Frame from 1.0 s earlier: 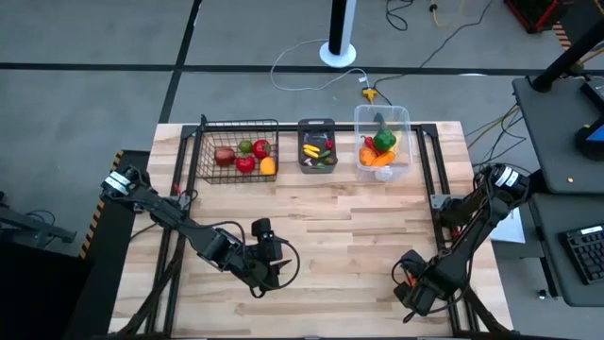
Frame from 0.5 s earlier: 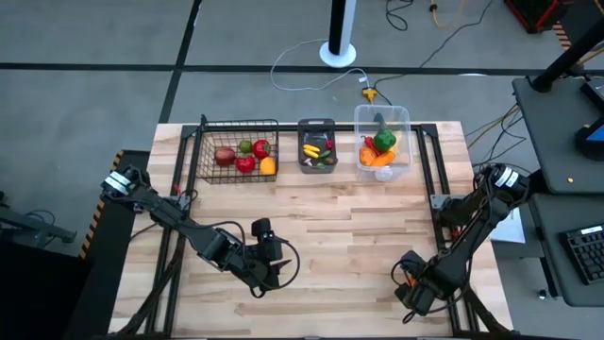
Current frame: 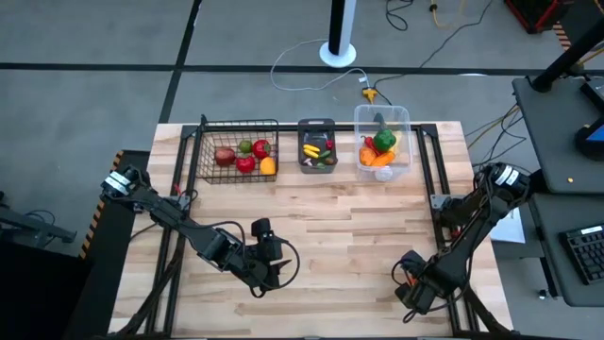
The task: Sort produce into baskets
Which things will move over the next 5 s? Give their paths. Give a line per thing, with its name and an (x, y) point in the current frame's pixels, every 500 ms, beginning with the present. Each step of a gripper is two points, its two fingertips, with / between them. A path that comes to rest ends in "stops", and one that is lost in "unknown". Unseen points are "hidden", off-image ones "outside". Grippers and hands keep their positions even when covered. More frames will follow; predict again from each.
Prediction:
orange-red bell pepper: (412, 278) (403, 273) (382, 260) (361, 211) (373, 130) (374, 126) (375, 123) (372, 130) (369, 133) stops
robot's left gripper: (289, 242)/(291, 259) (289, 242)/(291, 259) (289, 242)/(291, 259) (288, 243)/(291, 259) (288, 243)/(292, 259) (286, 246)/(291, 261) (286, 247)/(291, 262) (286, 247)/(291, 262) (295, 248)/(298, 266) (309, 232)/(308, 251) (264, 187)/(266, 205)
robot's right gripper: (412, 291)/(429, 277) (396, 282)/(412, 270) (376, 267)/(390, 253) (355, 221)/(370, 205) (371, 134)/(390, 125) (368, 125)/(385, 117) (367, 125)/(384, 117) (365, 126)/(385, 117) (362, 126)/(381, 114) (341, 175)/(351, 152) (353, 173)/(360, 149)

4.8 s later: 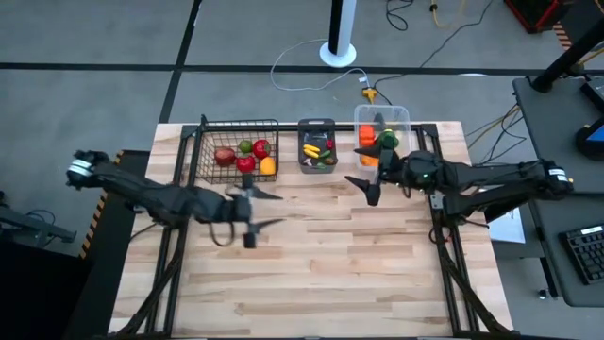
robot's left gripper: (286, 201)/(287, 220) (248, 184)/(250, 200) (239, 184)/(240, 200) (240, 189)/(241, 204) (236, 176)/(241, 188) stops
robot's right gripper: (344, 175)/(352, 151) (366, 177)/(371, 153) (385, 184)/(388, 161) (385, 203)/(383, 179) stops

